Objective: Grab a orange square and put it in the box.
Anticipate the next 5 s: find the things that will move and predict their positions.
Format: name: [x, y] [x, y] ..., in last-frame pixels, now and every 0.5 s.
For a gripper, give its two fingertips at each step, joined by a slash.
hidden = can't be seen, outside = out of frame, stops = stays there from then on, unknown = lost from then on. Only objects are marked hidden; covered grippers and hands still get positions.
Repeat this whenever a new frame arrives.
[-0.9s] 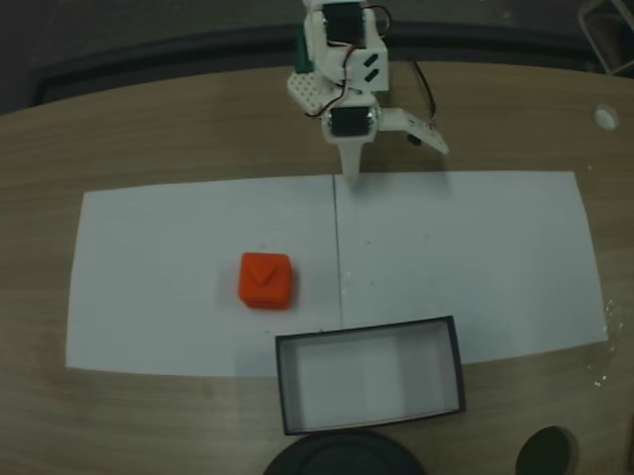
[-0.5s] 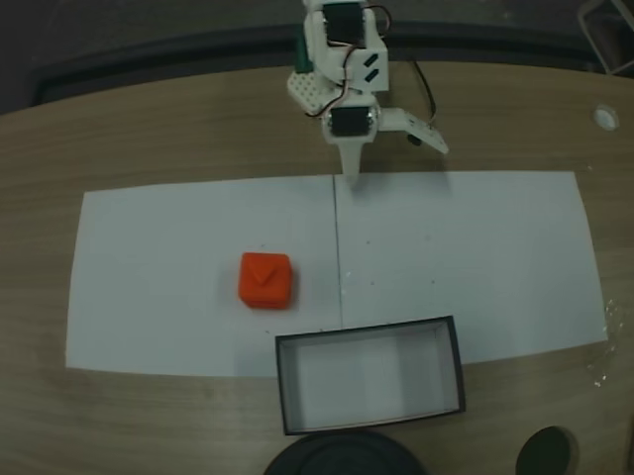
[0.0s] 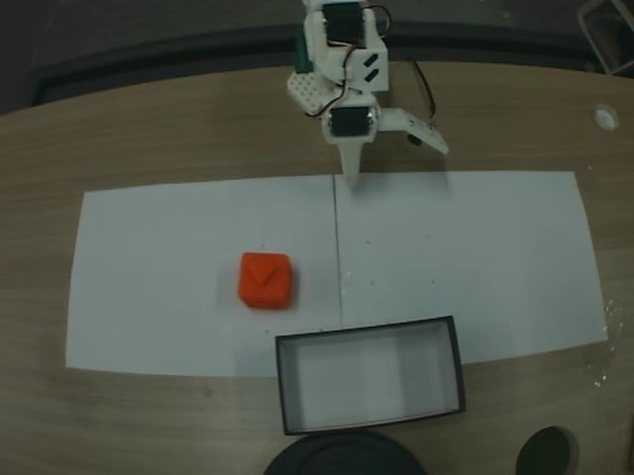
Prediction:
orange cube: [266, 281] [266, 281] [266, 281] [266, 281] [266, 281] [268, 285] [298, 298] [385, 306] [393, 336] [389, 356] [388, 359]
gripper: [355, 201]/[355, 201] [332, 208]/[335, 209] [306, 213]/[319, 202] [282, 271]/[302, 233] [271, 290]/[292, 248] [263, 310]/[276, 278] [292, 327]/[297, 301] [434, 305]/[421, 287] [412, 368]/[406, 340] [407, 366]/[399, 323] [405, 157]/[404, 157]

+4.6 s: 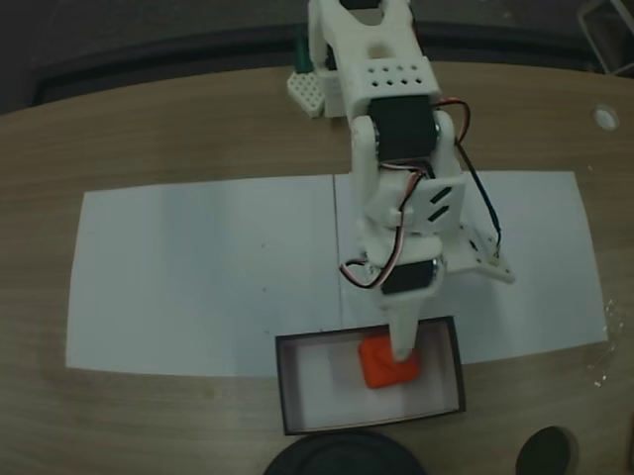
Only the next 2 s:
gripper: [403, 356]/[397, 318] [400, 77]/[399, 80] [367, 30]/[367, 35] [339, 108]/[340, 112] [333, 213]/[333, 212]

